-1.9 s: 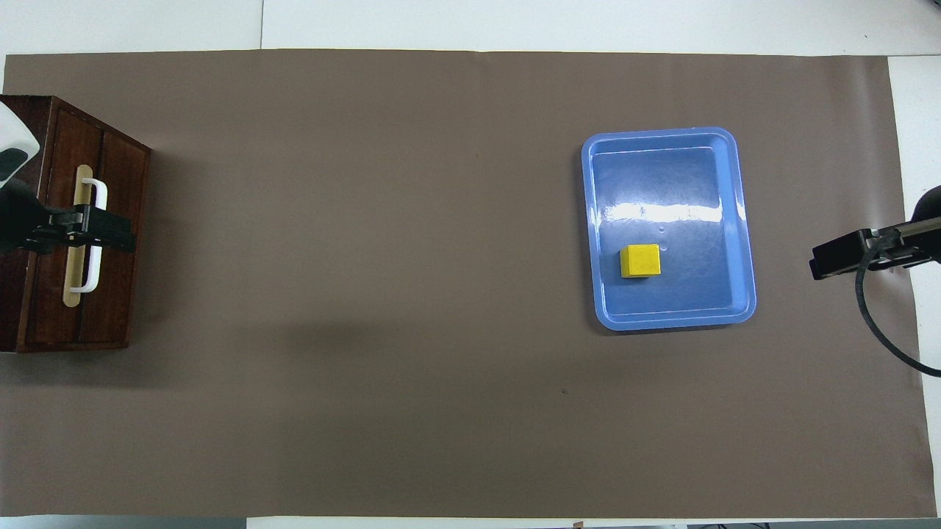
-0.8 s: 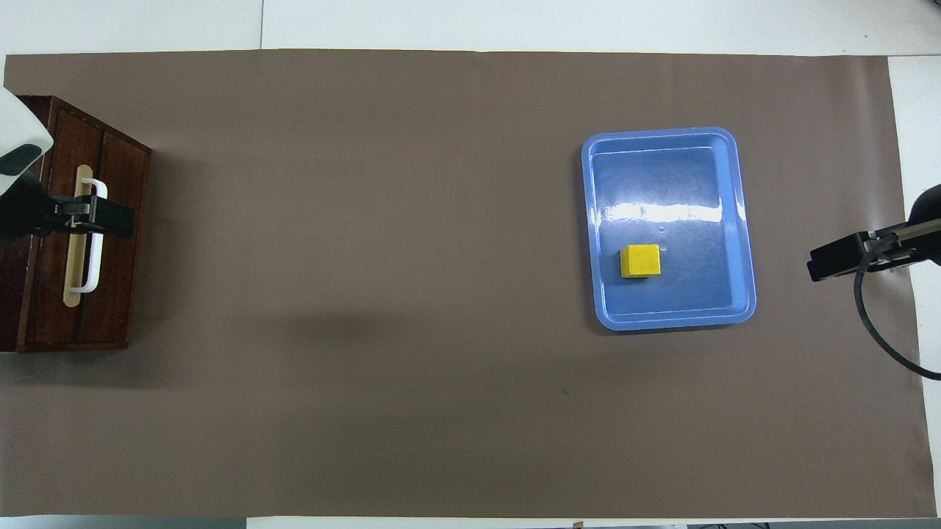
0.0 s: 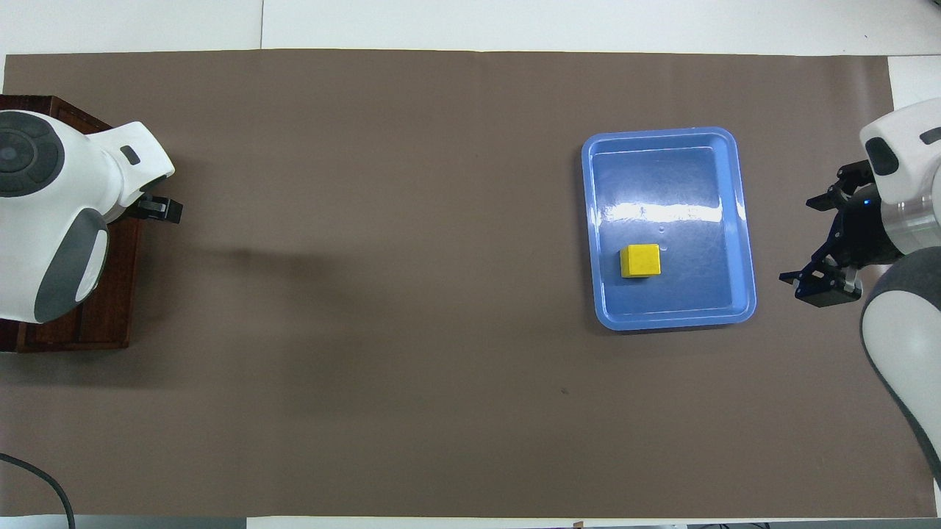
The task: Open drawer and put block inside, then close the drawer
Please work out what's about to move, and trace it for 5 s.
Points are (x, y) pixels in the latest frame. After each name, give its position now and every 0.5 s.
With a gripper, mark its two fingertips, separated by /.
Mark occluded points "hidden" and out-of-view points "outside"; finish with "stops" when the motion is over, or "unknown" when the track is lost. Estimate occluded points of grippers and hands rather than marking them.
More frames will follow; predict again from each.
wooden drawer with white handle: (35, 229) (50, 229) (65, 229) (101, 229) (120, 229) stops
robot's left gripper: (161, 213)/(91, 200) (161, 220)/(93, 216) (172, 214)/(106, 216) (255, 208)/(195, 217) (276, 211)/(217, 219) (267, 182)/(203, 201) (257, 176)/(202, 223) (289, 171)/(266, 239) (316, 188)/(313, 256) (340, 196)/(341, 262) (347, 198)/(348, 264)
robot's right gripper: (815, 207)/(790, 275) (747, 226)/(744, 291) (694, 221)/(699, 278) (663, 234)/(670, 289) (654, 244)/(664, 296) (657, 244)/(666, 295) (655, 240)/(664, 291) (653, 239)/(662, 291) (653, 240)/(661, 292) (645, 244)/(653, 292) (643, 252)/(648, 281)

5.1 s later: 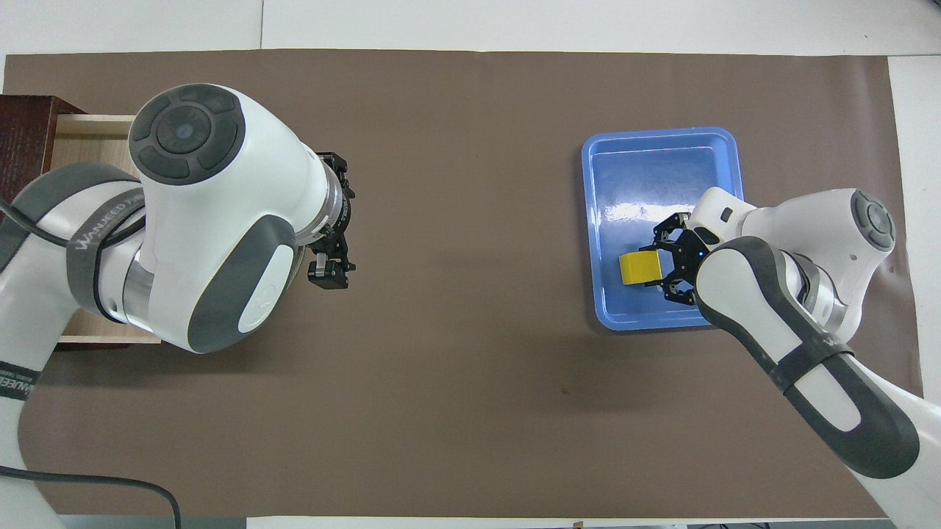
yellow block: (640, 267) (638, 254) (569, 231) (494, 246) (466, 257) (465, 258) (469, 256) (467, 255) (434, 242) (317, 205) (179, 208)
robot's left gripper: (347, 198)/(348, 264) (346, 197)/(349, 263) (344, 197)/(350, 262) (381, 204)/(388, 268) (415, 212)/(423, 277) (439, 216)/(446, 282) (450, 231)/(454, 278) (448, 235)/(451, 274) (440, 236)/(441, 275) (244, 175)/(249, 216) (84, 178)/(86, 219)
robot's right gripper: (643, 251)/(649, 281) (641, 232)/(646, 263) (576, 213)/(577, 249) (501, 227)/(501, 265) (475, 240)/(474, 278) (475, 240)/(474, 277) (478, 237)/(476, 274) (476, 236)/(474, 274) (480, 221)/(476, 286) (512, 204)/(501, 268) (637, 159)/(604, 212)

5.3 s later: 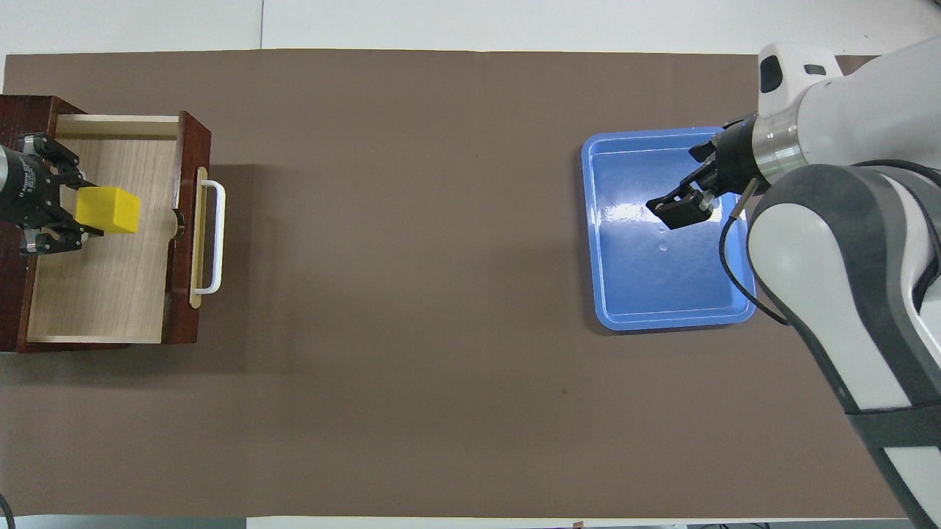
yellow block: (107, 210) (111, 225) (114, 240) (116, 250) hidden (91, 250) (46, 247) hidden hidden hidden hidden
wooden drawer with white handle: (121, 229) (121, 229) (121, 229) (121, 229) (118, 229) (94, 228) (49, 226) (35, 226) stops
robot's left gripper: (98, 196)/(99, 234) (102, 226)/(104, 261) (83, 217)/(86, 272) (180, 181)/(173, 246) (201, 196)/(197, 255) (165, 194)/(160, 254) (75, 192)/(70, 252) (68, 188)/(55, 249) (40, 192)/outside (73, 257)/outside (97, 260)/(12, 269)
robot's right gripper: (700, 159)/(659, 207) (805, 207)/(743, 230) (899, 246)/(818, 262) (922, 260)/(837, 266) stops

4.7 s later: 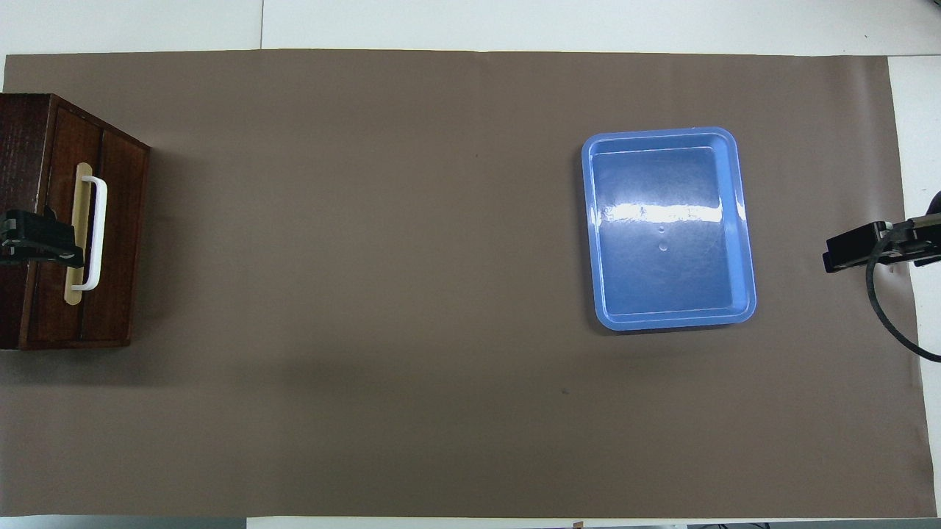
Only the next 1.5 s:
robot's left gripper: (74, 260)/outside (96, 255)/(11, 263) (96, 248)/(11, 253) (127, 253)/(48, 257)

